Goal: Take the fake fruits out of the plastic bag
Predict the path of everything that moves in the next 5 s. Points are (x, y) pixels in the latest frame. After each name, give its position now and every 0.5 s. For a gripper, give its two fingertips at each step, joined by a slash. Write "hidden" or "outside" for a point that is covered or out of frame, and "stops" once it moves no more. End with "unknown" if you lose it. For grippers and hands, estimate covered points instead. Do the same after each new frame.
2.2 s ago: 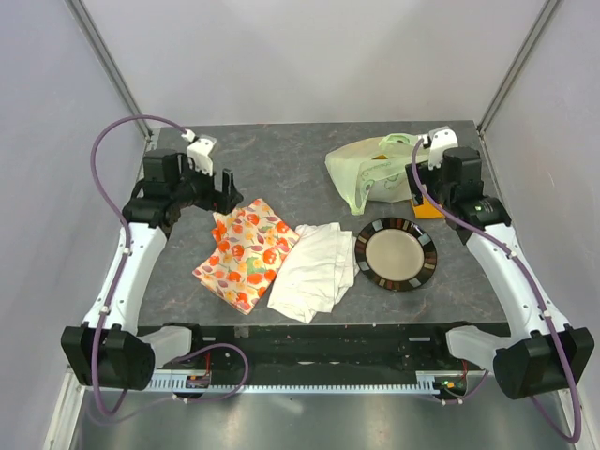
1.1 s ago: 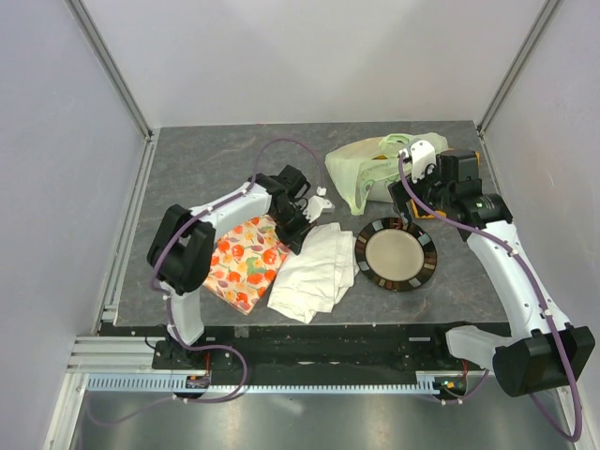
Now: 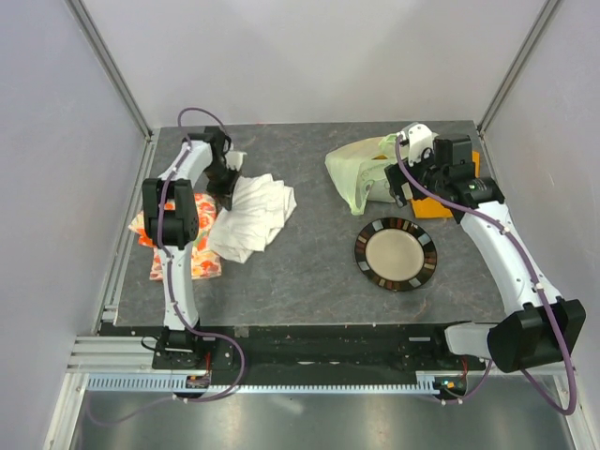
white cloth: (251, 216) (239, 194) stops
robot's left gripper: (231, 209)/(231, 209) (216, 178)/(217, 178) (302, 162)/(315, 167) (320, 181)/(335, 174) (332, 200)/(347, 186) (343, 208)/(357, 193) (341, 193)/(352, 179) (301, 161)/(309, 148) (281, 162)/(290, 149) (277, 160)/(287, 148) (270, 167)/(282, 158)
robot's right gripper: (391, 191)/(419, 175) (395, 188)/(424, 172) (407, 156)/(440, 147) (377, 150)/(407, 140) (371, 135)/(401, 120) (382, 134)/(411, 116) (379, 148)/(404, 127) (382, 144)/(405, 119) (386, 146)/(405, 122) (395, 155)/(415, 129) (394, 169)/(402, 157)

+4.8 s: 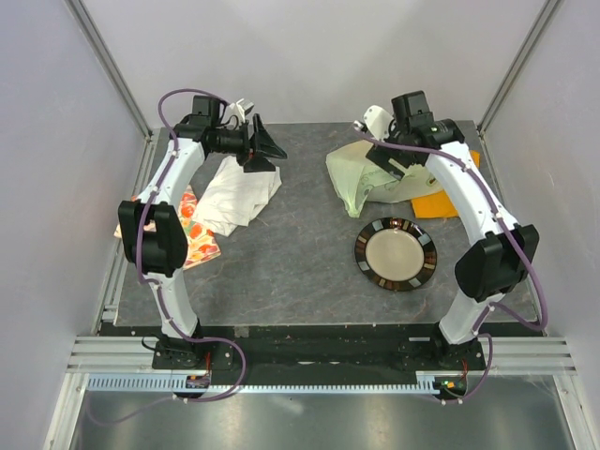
light green plastic bag: (382, 171) (381, 172) (326, 167) (315, 186) (320, 187) (321, 152) (309, 138) (318, 161) (322, 176) (322, 188) (324, 192)
fake watermelon slice: hidden (374, 172) hidden hidden hidden hidden hidden (310, 177) (304, 184) (302, 190) (302, 192)
robot's left gripper: (276, 168)/(286, 156) (261, 166)/(275, 162) (241, 164)/(264, 166) (232, 140)/(258, 141) (255, 144)/(271, 147) (269, 86)/(269, 86) (269, 122)/(269, 122) (290, 201)/(290, 201) (285, 189)/(285, 189) (271, 197)/(271, 197) (273, 198)/(273, 198)
robot's right gripper: (395, 170)/(412, 144) (359, 136)/(359, 136) (308, 85)/(308, 85) (339, 146)/(339, 146) (346, 153)/(346, 153) (370, 83)/(370, 83) (398, 111)/(398, 111) (360, 164)/(380, 145) (314, 188)/(321, 179) (318, 214)/(324, 206) (301, 191)/(306, 185)

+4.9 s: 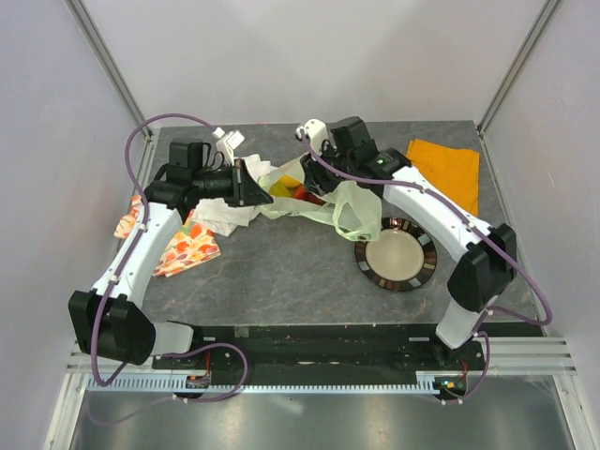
light green plastic bag: (324, 192) (323, 191) (323, 206) (324, 211) (325, 212) (327, 213) (328, 215) (327, 210) (326, 211) (322, 205) (318, 200)
robot's left gripper: (272, 199)/(272, 199) (267, 192)/(267, 192) (263, 214)/(263, 214) (269, 206)/(269, 206) (271, 198)/(271, 198) (271, 199)/(271, 199) (269, 196)/(269, 196) (261, 188)/(261, 188) (262, 191)/(262, 191) (262, 191)/(262, 191) (256, 192)/(256, 192)
robot's right gripper: (304, 188)/(309, 182) (323, 187)/(327, 185) (348, 223)/(355, 217) (311, 183)/(317, 177) (324, 225)/(327, 221) (312, 199)/(320, 188) (303, 211)/(306, 202) (299, 215)/(300, 210) (293, 190)/(296, 184) (292, 210)/(293, 207) (315, 192)/(324, 179)

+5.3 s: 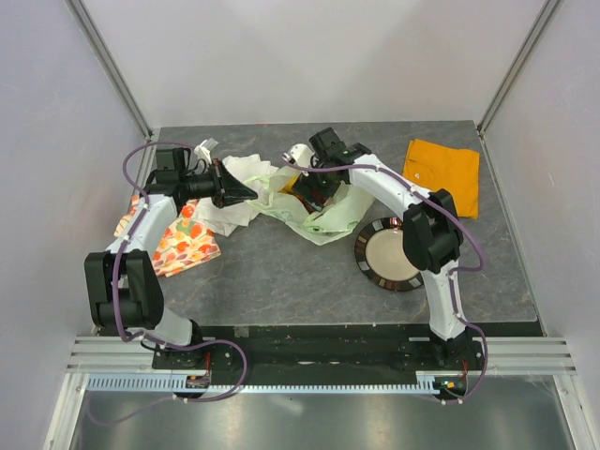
dark red fake apple: (315, 202) (317, 205) (343, 200) (390, 226) (409, 237) (407, 236) (407, 236) hidden hidden hidden hidden
robot's left gripper: (257, 195)/(257, 195) (256, 195)/(256, 195) (259, 188)/(259, 188) (259, 184)/(259, 184) (259, 184)/(259, 184) (268, 198)/(268, 198) (268, 194)/(268, 194) (268, 193)/(268, 193) (268, 195)/(268, 195) (268, 198)/(268, 198) (268, 201)/(268, 201)
robot's right gripper: (313, 209)/(327, 187) (316, 218)/(325, 203) (327, 195)/(337, 171) (404, 241)/(421, 226) (398, 245)/(419, 229) (318, 187)/(324, 170) (301, 202)/(304, 197) (302, 190)/(310, 181) (297, 189)/(308, 183) (295, 202)/(310, 199) (295, 193)/(310, 194)

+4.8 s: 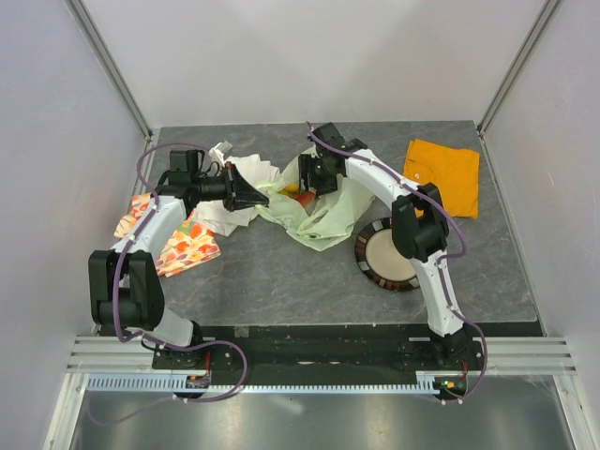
light green plastic bag: (320, 200) (319, 199) (317, 195) (325, 196) (326, 199) (305, 191) (296, 193) (293, 197) (298, 200) (301, 202) (303, 200)
fake watermelon slice: (306, 199) (304, 199) (302, 201) (301, 211) (316, 221) (364, 212) (376, 227) (373, 247) stops
robot's left gripper: (268, 200)/(268, 200) (268, 202)/(268, 202) (267, 201)/(267, 201) (272, 189)/(272, 189) (274, 151)/(274, 151) (231, 148)/(231, 148) (219, 141)/(219, 141) (222, 145)/(222, 145) (236, 165)/(236, 165) (243, 166)/(243, 166) (244, 183)/(244, 183)
robot's right gripper: (299, 195)/(316, 195) (291, 198)/(308, 199) (302, 199)/(306, 199) (326, 175)/(330, 174) (318, 226)/(320, 224) (392, 189)/(395, 186) (384, 232)/(386, 231) (370, 251)/(378, 248) (329, 183)/(341, 170) (268, 205)/(278, 197) (304, 178)/(320, 172)

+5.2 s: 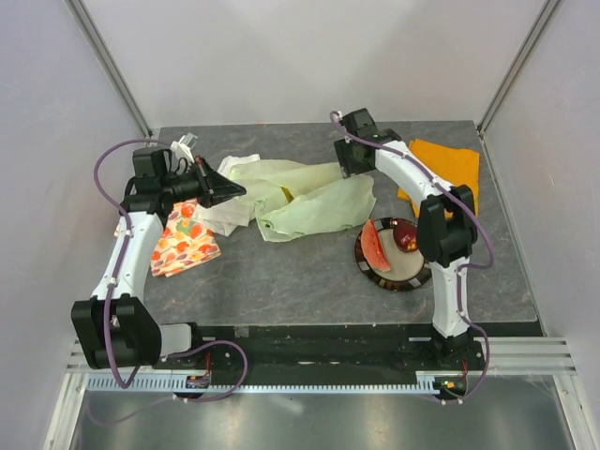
light green plastic bag: (304, 198) (302, 202) (302, 199) (302, 197) (322, 187) (320, 194) (318, 198) (315, 200) (315, 203) (316, 201) (315, 198)
yellow fake fruit: (288, 193) hidden (285, 186) hidden (296, 185) (300, 194) hidden (288, 197) (291, 204) (294, 202) (292, 195)
robot's left gripper: (245, 189)/(245, 189) (245, 194)/(245, 194) (243, 189)/(243, 189) (243, 188)/(243, 188) (244, 194)/(244, 194) (252, 196)/(252, 196) (253, 197)/(253, 197) (252, 206)/(252, 206) (259, 239)/(259, 239) (265, 234)/(265, 234) (267, 228)/(267, 228)
robot's right gripper: (346, 175)/(365, 169) (277, 214)/(286, 192) (276, 240)/(279, 213) (278, 236)/(279, 229) (389, 161)/(389, 161) (324, 157)/(345, 138) (298, 207)/(301, 201) (324, 196)/(328, 191) (321, 222)/(331, 208) (307, 206)/(323, 190) (313, 196)/(321, 189)

